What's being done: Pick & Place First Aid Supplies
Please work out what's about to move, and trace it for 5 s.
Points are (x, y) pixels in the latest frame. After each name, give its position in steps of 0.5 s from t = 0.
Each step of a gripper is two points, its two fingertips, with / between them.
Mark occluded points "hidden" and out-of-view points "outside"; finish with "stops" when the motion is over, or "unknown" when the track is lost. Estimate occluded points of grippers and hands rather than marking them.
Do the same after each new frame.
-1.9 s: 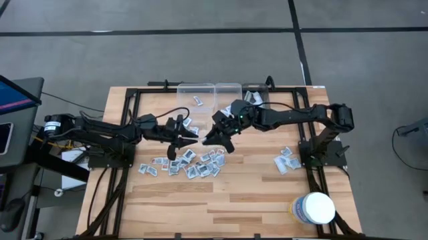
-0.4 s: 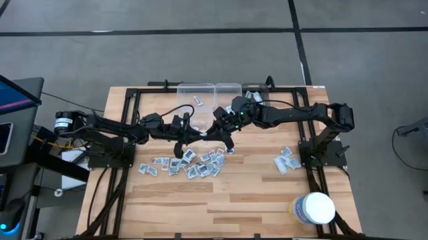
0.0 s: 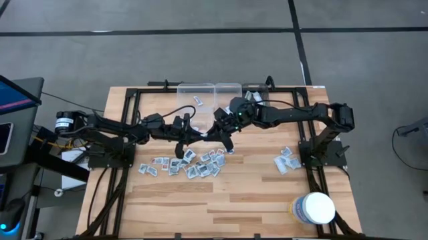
small white wipe packet: (204, 135) (205, 138) (206, 137) (206, 135) (205, 133) (206, 135) (205, 121) stops
robot's left gripper: (205, 137)/(205, 137) (205, 139)/(205, 139) (205, 138)/(205, 138) (205, 136)/(205, 136) (205, 136)/(205, 137) (205, 136)/(205, 136) (204, 122)/(204, 122) stops
robot's right gripper: (204, 141)/(204, 139) (206, 145)/(205, 142) (206, 145)/(205, 137) (205, 137)/(206, 130) (206, 136)/(207, 128) (220, 135)/(220, 127) (208, 129)/(210, 121) (207, 117)/(210, 111) (215, 125)/(217, 119) (209, 125)/(213, 113) (207, 122)/(211, 111)

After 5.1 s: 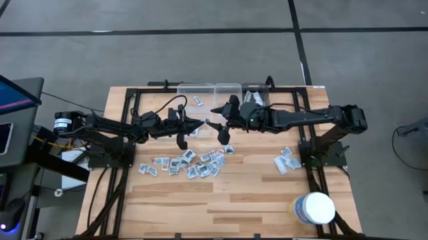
small white wipe packet: (206, 122) (206, 122) (206, 123) (208, 127) (209, 128) (213, 115) (224, 109) (240, 110) (255, 112) (255, 109) (255, 108)
robot's left gripper: (204, 122)/(204, 122) (204, 124)/(204, 124) (204, 125)/(204, 125) (205, 129)/(205, 129) (205, 132)/(205, 132) (201, 129)/(201, 130) (199, 133)/(198, 135) stops
robot's right gripper: (207, 122)/(211, 110) (208, 116)/(209, 113) (208, 119)/(208, 119) (211, 120)/(211, 120) (212, 123)/(212, 123) (214, 113)/(214, 113) (221, 100)/(221, 100) (226, 99)/(228, 97) (236, 109)/(239, 105) (261, 144)/(262, 139) (275, 159)/(277, 155)

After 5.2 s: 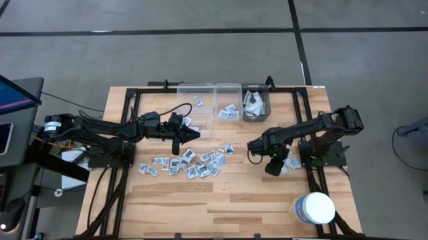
long white bandage packet: (280, 165) (280, 165) hidden hidden (265, 159) hidden hidden hidden hidden hidden (253, 109)
square blue-white packet: (283, 161) hidden hidden hidden (271, 163) stops
robot's right gripper: (280, 164)/(282, 160) (281, 164)/(283, 161) (274, 169)/(277, 166) (270, 165)/(270, 165) (264, 160)/(264, 160) (230, 141)/(230, 141) (220, 135)/(220, 135) (242, 98)/(242, 98) (256, 97)/(257, 97) (254, 102)/(258, 100) (264, 119)/(268, 116)

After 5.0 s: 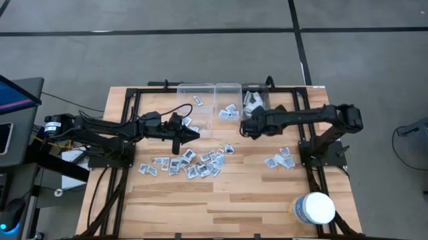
long white bandage packet: (282, 161) (282, 161) (282, 161) hidden hidden hidden hidden hidden hidden hidden (265, 163)
square blue-white packet: (271, 163) (271, 163) hidden hidden hidden hidden hidden (260, 167) stops
robot's right gripper: (264, 119)/(268, 116) (271, 139)/(275, 138) (280, 151)/(284, 149) (278, 158)/(282, 156) (266, 156)/(269, 154) (268, 167)/(270, 164) (272, 167)/(274, 163) (273, 168)/(273, 167) (266, 168)/(266, 168) (242, 167)/(242, 167) (226, 158)/(226, 158)

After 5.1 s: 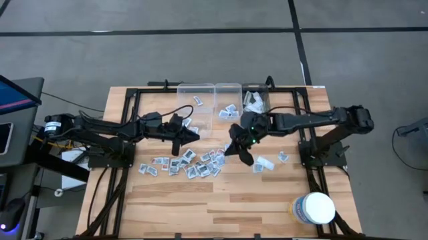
robot's left gripper: (200, 137)/(200, 139) (199, 141)/(199, 143) (199, 145)/(199, 146) (196, 143)/(197, 145) (195, 141)/(196, 142) (194, 136)/(195, 137) (195, 148)/(196, 149) (173, 153)/(173, 154) (155, 160)/(155, 160) (158, 160)/(159, 163) (155, 159)/(156, 164)
robot's right gripper: (225, 156)/(225, 156) (223, 152)/(223, 152) (222, 140)/(222, 140) (222, 117)/(222, 117) (228, 93)/(228, 93) (226, 99)/(228, 96) (224, 109)/(226, 103) (220, 128)/(221, 122) (220, 136)/(221, 130) (226, 147)/(226, 140) (235, 160)/(234, 154)

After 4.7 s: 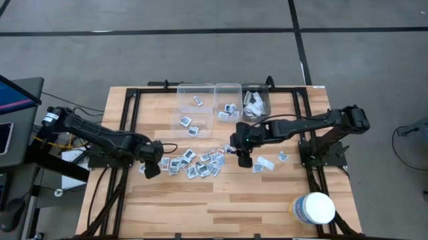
robot's left gripper: (155, 159)/(156, 164) (155, 160)/(156, 164) (154, 161)/(155, 164) (160, 163)/(160, 163) (171, 150)/(171, 151) (187, 123)/(187, 124) (189, 99)/(189, 99) (191, 95)/(192, 96) (188, 90)/(190, 93) (179, 120)/(179, 124) (164, 156)/(164, 159)
robot's right gripper: (231, 153)/(231, 147) (235, 161)/(235, 155) (234, 161)/(234, 155) (234, 161)/(234, 155) (234, 161)/(234, 155) (232, 156)/(232, 150) (229, 153)/(230, 148) (229, 156)/(230, 151) (227, 153)/(228, 148) (227, 146)/(227, 141) (227, 146)/(227, 141)

